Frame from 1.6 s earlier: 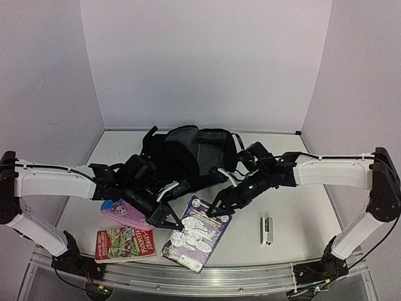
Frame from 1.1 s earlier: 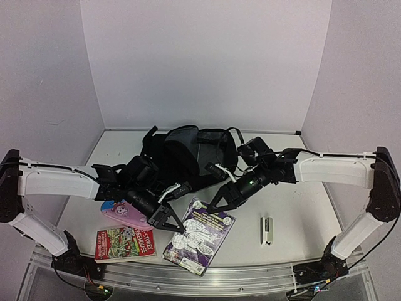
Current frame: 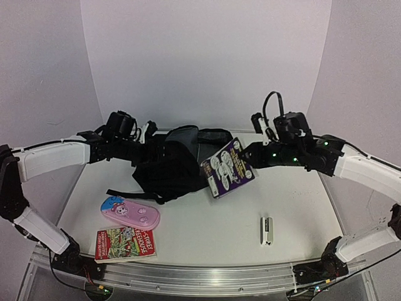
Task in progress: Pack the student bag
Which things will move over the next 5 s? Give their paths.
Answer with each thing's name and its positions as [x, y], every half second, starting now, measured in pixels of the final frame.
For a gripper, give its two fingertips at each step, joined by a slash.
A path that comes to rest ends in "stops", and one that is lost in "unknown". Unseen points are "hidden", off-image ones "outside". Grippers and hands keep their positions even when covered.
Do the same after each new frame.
purple book: [227, 168] [265, 142] [244, 135] [220, 145] [206, 165] [200, 159] [179, 164] [179, 164] hidden [179, 164] [179, 164]
pink pencil case: [130, 213] [130, 213] [130, 213] [127, 214] [125, 214] [125, 214] [125, 214] [125, 214] [125, 214] [125, 214] [119, 214]
black backpack: [184, 162] [184, 162] [184, 162] [182, 172] stops
left gripper: [168, 145]/[162, 161] [177, 135]/[169, 149] [175, 145]/[174, 149] [174, 145]/[173, 148] [174, 145]/[173, 148] [175, 142]/[174, 144] [176, 142]/[175, 144] [164, 149]/[156, 160] [151, 152]/[139, 167] [133, 164]/[117, 178] [129, 168]/[112, 182]
right gripper: [239, 155]/[241, 158] [271, 132]/[274, 134] [258, 126]/[260, 129] [236, 136]/[238, 139] [222, 156]/[224, 159] [217, 155]/[219, 158] [192, 157]/[194, 161] [194, 144]/[199, 153] [177, 180]/[179, 189] [142, 218]/[147, 224] [133, 214]/[137, 218]

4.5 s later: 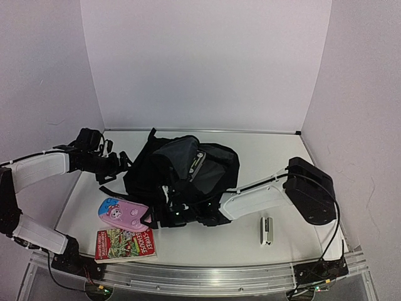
purple book: [179, 164] [179, 164] [179, 164] [179, 164] [179, 164] [175, 164] [173, 163] [172, 163] stops
pink pencil case: [125, 214] [118, 214] [145, 191] [189, 166] [226, 147] [216, 166] [206, 172] [194, 174] [183, 175] [168, 177] [157, 179]
black backpack: [182, 174] [182, 174] [182, 174] [181, 174] [181, 174] [178, 172] [176, 171] [175, 172] stops
left gripper: [132, 164]/[116, 179] [129, 168]/[112, 182] [131, 154]/[113, 166] [147, 154]/[138, 162] [162, 153]/[160, 156] [164, 135]/[162, 138] [164, 132]/[163, 135] [165, 133]/[163, 136] [165, 135]/[163, 138] [167, 136]/[166, 139] [169, 136]/[168, 140]
right gripper: [140, 220]/[145, 226] [133, 214]/[136, 218] [159, 193]/[163, 196] [202, 168]/[204, 172] [238, 149]/[239, 152] [229, 164]/[231, 167] [218, 169]/[221, 172] [208, 170]/[210, 174] [197, 172]/[200, 176] [177, 177]/[180, 180] [165, 182]/[168, 185]

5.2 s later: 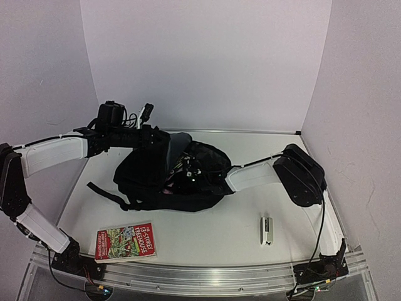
red Treehouse book: [125, 243] [125, 243] [125, 243] [125, 243] [124, 242] [121, 239] [121, 239] [120, 237] [135, 235] [152, 235] [169, 235]
left gripper: [170, 137]/[169, 140] [152, 139]/[143, 151] [137, 157]/[123, 172] [128, 166]/[115, 182] [128, 166]/[115, 182] [128, 166]/[115, 182] [128, 166]/[115, 182] [128, 166]/[115, 182] [134, 179]/[120, 193] [144, 201]/[130, 211] [154, 223]/[139, 229]
right gripper: [163, 183]/[167, 187] [188, 153]/[192, 163] [163, 202]/[169, 209] [152, 247]/[162, 248] [144, 251]/[153, 252] [140, 250]/[149, 253] [143, 251]/[150, 254] [148, 247]/[152, 249] [165, 238]/[171, 240] [183, 230]/[192, 232] [202, 223]/[214, 225]

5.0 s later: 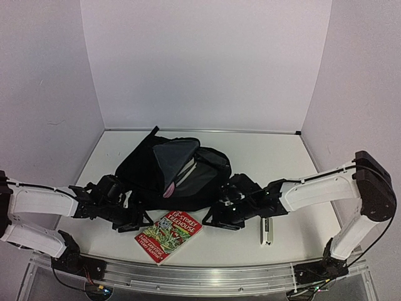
red Treehouse book: [169, 235] [173, 236] [177, 237] [179, 238] [187, 214] [194, 156] [194, 140] [185, 143] [183, 160] [188, 171] [217, 153]
left gripper: [154, 223]/[139, 229] [162, 231]/[151, 233] [167, 234]/[156, 235] [168, 231]/[156, 233] [162, 194]/[152, 197] [171, 166]/[162, 170] [177, 148]/[170, 153] [170, 145]/[166, 150] [167, 158]/[164, 161] [171, 166]/[165, 170] [155, 143]/[148, 152]
right gripper: [202, 223]/[214, 225] [194, 227]/[206, 232] [190, 230]/[201, 235] [189, 230]/[196, 233] [198, 204]/[202, 206] [207, 150]/[210, 153] [207, 137]/[210, 141] [210, 136]/[215, 147] [207, 145]/[214, 152] [203, 163]/[207, 166] [228, 149]/[230, 152]

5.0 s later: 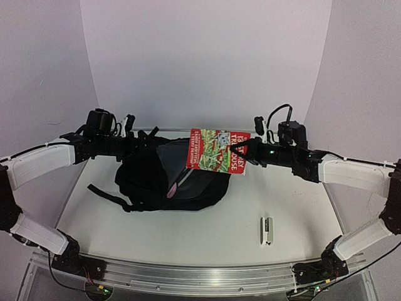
pink pencil case: [156, 181] [156, 181] [156, 180] [156, 179] [156, 177] [155, 176] [154, 176] [152, 173] [150, 171] hidden hidden
red Treehouse book: [219, 152] [229, 160] [219, 161] [210, 163] [202, 163] [195, 160] [183, 155] [169, 156] [166, 155] [164, 158] [163, 161]
black backpack: [174, 174] [174, 174] [173, 171] [173, 169] [172, 168] [172, 168] [171, 167] [169, 164] [167, 163] [167, 165] [167, 168]
left gripper: [154, 142]/[147, 151] [161, 150]/[155, 157] [164, 142]/[159, 147] [167, 133]/[164, 136] [167, 128]/[165, 131] [168, 126]/[166, 129] [171, 127]/[169, 130] [170, 127]/[168, 130] [167, 125]/[165, 128] [173, 132]/[171, 135] [185, 144]/[183, 147]
right gripper: [229, 148]/[232, 151] [238, 156]/[241, 159] [230, 156]/[233, 159] [221, 157]/[224, 160] [214, 156]/[217, 160] [208, 153]/[211, 157] [195, 149]/[198, 153] [181, 151]/[184, 155] [177, 151]/[180, 155] [181, 148]/[187, 157] [193, 141]/[201, 154]

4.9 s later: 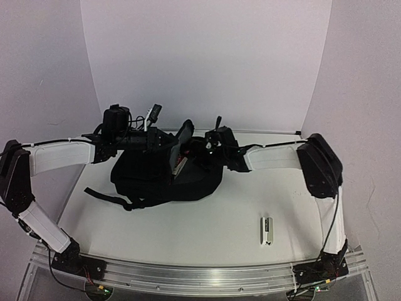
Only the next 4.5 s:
black backpack: [167, 167] [167, 170] [167, 170] [168, 170] [182, 170] [214, 179] [214, 179] [214, 179] [212, 179] [206, 178]
left gripper: [179, 140]/[177, 144] [206, 160]/[204, 163] [157, 164]/[143, 175] [144, 183]/[131, 196] [154, 169]/[143, 182] [162, 140]/[150, 146] [167, 167]/[154, 179] [171, 181]/[159, 194] [166, 172]/[155, 183] [158, 158]/[150, 168]
right gripper: [186, 145]/[194, 159] [223, 121]/[230, 132] [212, 140]/[217, 150] [214, 149]/[219, 159] [213, 176]/[220, 186] [194, 192]/[205, 197] [234, 166]/[239, 173] [254, 155]/[257, 164] [253, 164]/[259, 173] [241, 183]/[248, 192]

